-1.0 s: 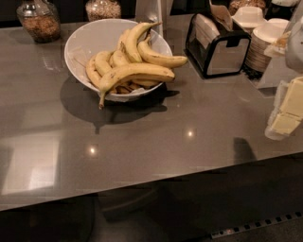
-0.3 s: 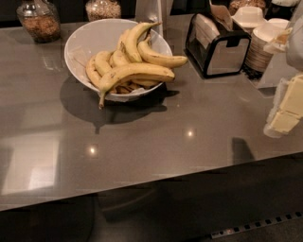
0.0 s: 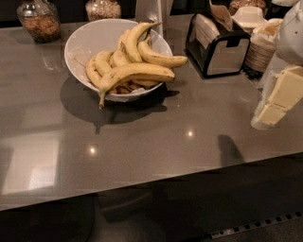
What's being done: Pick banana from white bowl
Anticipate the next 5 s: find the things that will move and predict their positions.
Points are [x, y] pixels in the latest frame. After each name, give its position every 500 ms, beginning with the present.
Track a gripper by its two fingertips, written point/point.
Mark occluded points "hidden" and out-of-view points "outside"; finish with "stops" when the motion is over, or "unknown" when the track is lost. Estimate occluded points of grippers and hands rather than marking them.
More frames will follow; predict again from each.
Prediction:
robot gripper: [258, 125]/[254, 39] [228, 111]/[220, 27] [204, 104]/[193, 22] [182, 99]/[169, 21] [163, 94]/[151, 27] [153, 91]/[142, 33] [145, 91]/[135, 36] [141, 92]/[130, 43] [136, 91]/[127, 50] [136, 88]/[129, 57] [135, 84]/[132, 64]

